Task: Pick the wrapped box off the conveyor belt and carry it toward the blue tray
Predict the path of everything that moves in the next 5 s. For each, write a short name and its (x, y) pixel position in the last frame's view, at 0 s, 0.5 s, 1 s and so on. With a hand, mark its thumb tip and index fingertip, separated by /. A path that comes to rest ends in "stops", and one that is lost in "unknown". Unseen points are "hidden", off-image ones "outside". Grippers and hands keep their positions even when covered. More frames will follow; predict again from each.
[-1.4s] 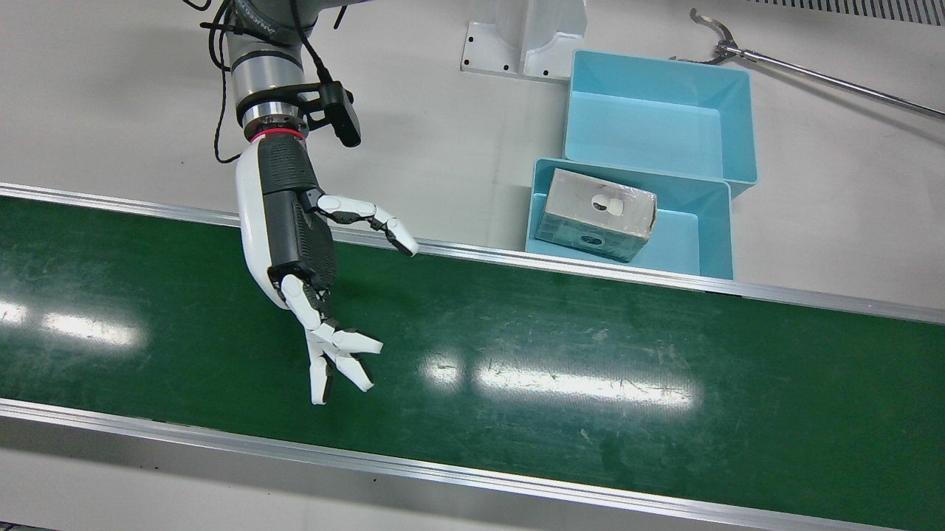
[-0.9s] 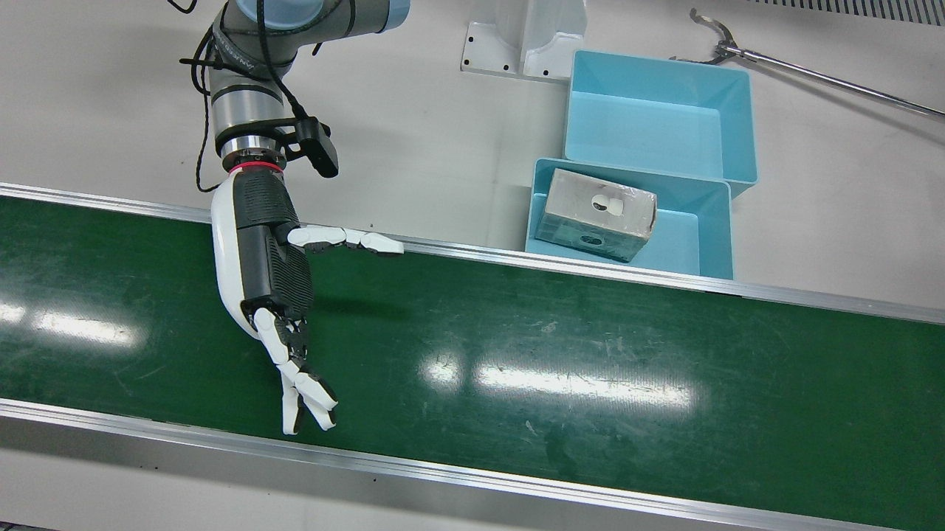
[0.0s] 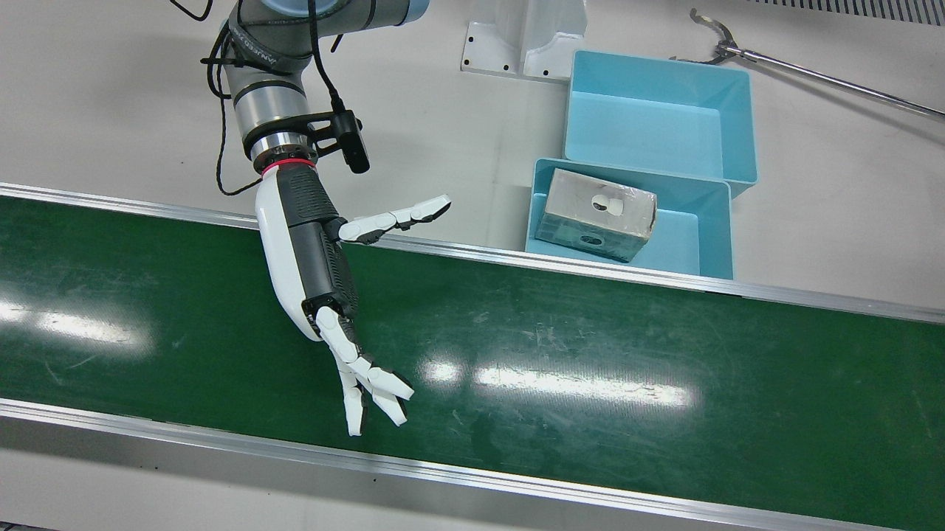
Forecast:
plastic-wrapped white box: hidden hidden hidden hidden (920, 377) (875, 370) (835, 364) (792, 358) (749, 353) (699, 346) (642, 337)
white and black robot hand: (449, 199)/(412, 394) (464, 202)/(425, 391) (466, 205)/(427, 391) (468, 208)/(429, 391) (466, 212)/(427, 392) (452, 218)/(411, 398) stops

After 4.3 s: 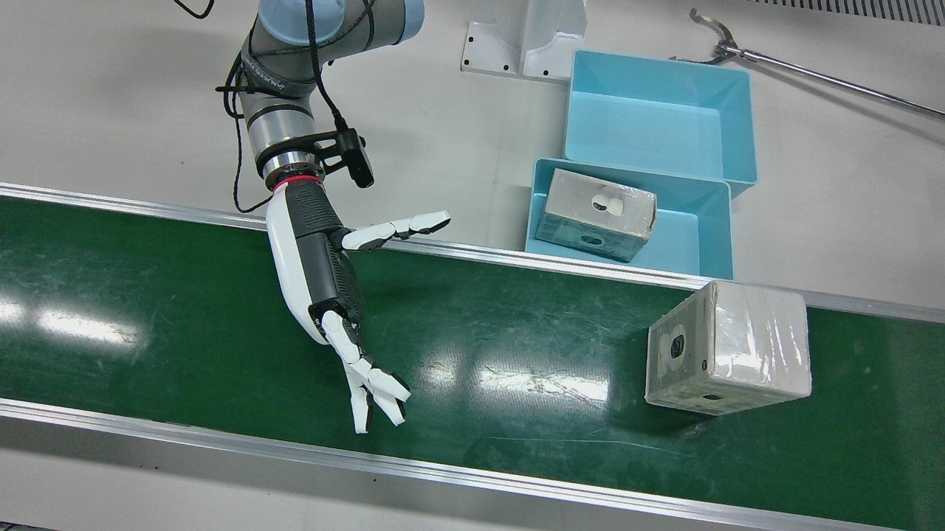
plastic-wrapped white box: (727, 350) (669, 341) (612, 333) (553, 325) (519, 320) (488, 315) (443, 306) (464, 271) (561, 207) (644, 171) (692, 208)
white and black robot hand: (449, 217)/(409, 395) (448, 217)/(408, 396) (447, 217)/(408, 397) (448, 227)/(410, 398) (449, 230)/(411, 398) (446, 235)/(416, 389) (440, 245)/(429, 368) (480, 217)/(474, 333) (573, 143)/(559, 282) (652, 90)/(641, 245) (698, 92)/(715, 245)

